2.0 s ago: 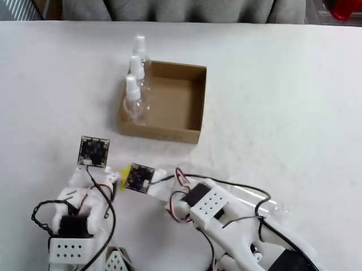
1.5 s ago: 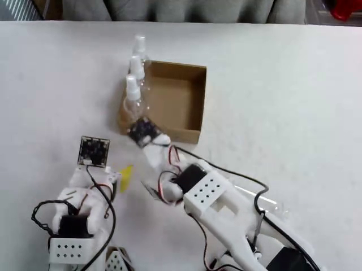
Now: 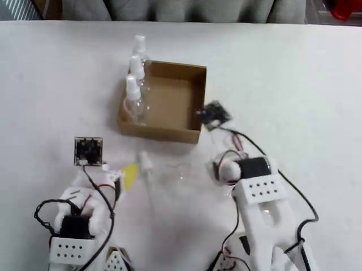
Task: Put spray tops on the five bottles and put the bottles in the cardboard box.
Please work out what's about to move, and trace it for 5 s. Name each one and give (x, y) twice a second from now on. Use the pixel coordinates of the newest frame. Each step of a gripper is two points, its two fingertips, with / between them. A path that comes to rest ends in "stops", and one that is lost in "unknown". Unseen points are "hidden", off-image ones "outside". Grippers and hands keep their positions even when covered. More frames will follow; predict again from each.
left gripper: (120, 168)/(136, 163) (111, 159)/(126, 156) (102, 148)/(115, 148) (113, 153)/(131, 152) (135, 152)/(151, 150) (139, 155)/(154, 152) (144, 157)/(156, 155) (121, 151)/(132, 150) (102, 147)/(114, 146) (90, 142)/(101, 141) (84, 139)/(95, 138)
right gripper: (217, 174)/(231, 168) (226, 172)/(239, 167) (229, 172)/(243, 168) (229, 172)/(243, 168) (228, 174)/(242, 169) (228, 174)/(242, 169) (228, 174)/(242, 169) (228, 174)/(242, 169) (225, 165)/(249, 156) (199, 186)/(219, 157) (186, 197)/(197, 156)

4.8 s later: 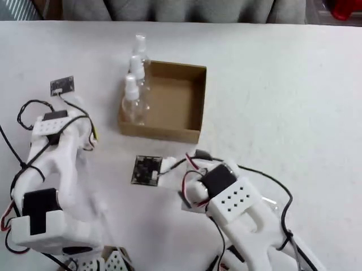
right gripper: (188, 199)/(200, 155) (183, 195)/(193, 159) (231, 180)/(247, 159) (278, 164)/(301, 160) (312, 158)/(338, 163) (324, 165)/(348, 173) (337, 173)/(357, 182) (341, 176)/(361, 186) (337, 176)/(357, 187) (339, 173)/(359, 184) (300, 161)/(325, 165)

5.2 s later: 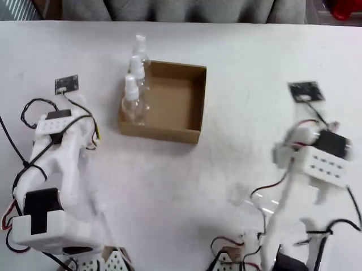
clear plastic bottle: hidden (204, 151) (182, 143) (161, 150) (146, 158) (147, 159) (148, 161) (150, 165) stops
white spray top with tube: hidden hidden hidden hidden hidden hidden (48, 67) (96, 62) (95, 71) (97, 81) (98, 86)
left gripper: (87, 139)/(98, 137) (87, 139)/(98, 137) (88, 139)/(99, 137) (88, 139)/(99, 137) (82, 132)/(93, 130) (50, 96)/(66, 92) (32, 55)/(53, 47) (78, 41)/(99, 36) (74, 53)/(100, 46) (76, 66)/(101, 59) (77, 71)/(101, 64)
right gripper: (280, 155)/(308, 156) (204, 144)/(231, 139) (167, 134)/(195, 127) (144, 145)/(171, 132) (127, 159)/(152, 140) (128, 161)/(152, 143) (129, 164)/(152, 145) (130, 169)/(152, 148) stops

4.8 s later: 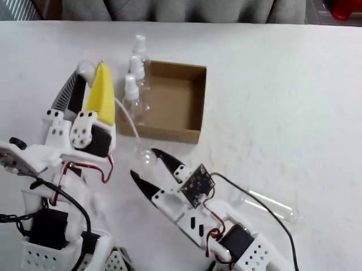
clear plastic bottle: (150, 165) (150, 165) (150, 165) (150, 165) (150, 165) (150, 165) (150, 165) (150, 165) (150, 165) (166, 150) (186, 131)
white spray top with tube: (98, 84) (97, 88) (96, 92) (95, 97) (104, 106) (117, 116) (126, 125) (129, 134) (133, 142) (157, 128) (186, 107)
left gripper: (78, 69)/(102, 62) (76, 74)/(100, 66) (74, 79)/(98, 70) (72, 84)/(97, 74) (83, 92)/(106, 85) (100, 104)/(121, 99) (112, 115)/(137, 111) (116, 125)/(152, 123) (120, 134)/(167, 135) (131, 144)/(177, 149) (144, 153)/(184, 164)
right gripper: (130, 170)/(152, 148) (130, 170)/(151, 149) (130, 171)/(151, 149) (130, 171)/(151, 149) (130, 171)/(151, 149) (130, 171)/(152, 149) (131, 171)/(152, 149) (131, 171)/(152, 149) (131, 171)/(152, 149) (149, 152)/(173, 134) (171, 128)/(200, 114)

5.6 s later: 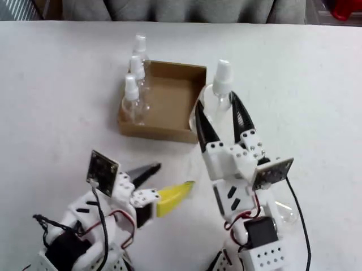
clear plastic bottle: (210, 108) (177, 99) (167, 104) (165, 110) (153, 100) (157, 117) (171, 101) (184, 85) (193, 74) stops
white spray top with tube: (221, 82) (182, 63) (169, 66) (169, 71) (155, 63) (157, 81) (175, 70) (194, 60) (204, 51) (200, 46) (196, 51)
left gripper: (160, 164)/(194, 182) (179, 164)/(188, 170) (162, 143)/(165, 145) (154, 140)/(159, 141) (162, 152)/(167, 155) (158, 151)/(162, 156) (139, 155)/(144, 159) (121, 160)/(126, 161) (110, 163)/(115, 163) (109, 165)/(114, 165) (109, 165)/(114, 166)
right gripper: (199, 100)/(232, 91) (162, 89)/(196, 83) (152, 94)/(183, 84) (150, 100)/(182, 88) (137, 89)/(166, 78) (143, 109)/(170, 99) (159, 93)/(186, 86) (175, 77)/(202, 72) (184, 66)/(211, 63) (183, 61)/(208, 59) (182, 66)/(206, 63)

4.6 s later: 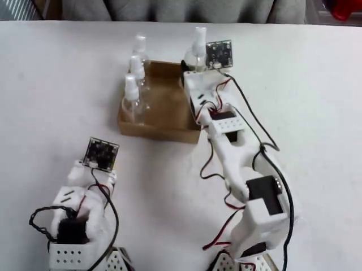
white spray top with tube: (199, 45) (196, 53) (194, 54) (193, 54) (194, 54) (192, 54) (195, 52) stops
right gripper: (183, 60)/(208, 58) (182, 67)/(206, 64) (182, 68)/(205, 65) (182, 69)/(205, 65) (183, 69)/(206, 65) (181, 69)/(204, 66) (182, 72)/(205, 66) (182, 73)/(208, 67) (182, 73)/(216, 67) (183, 72)/(225, 67) (183, 73)/(226, 69)

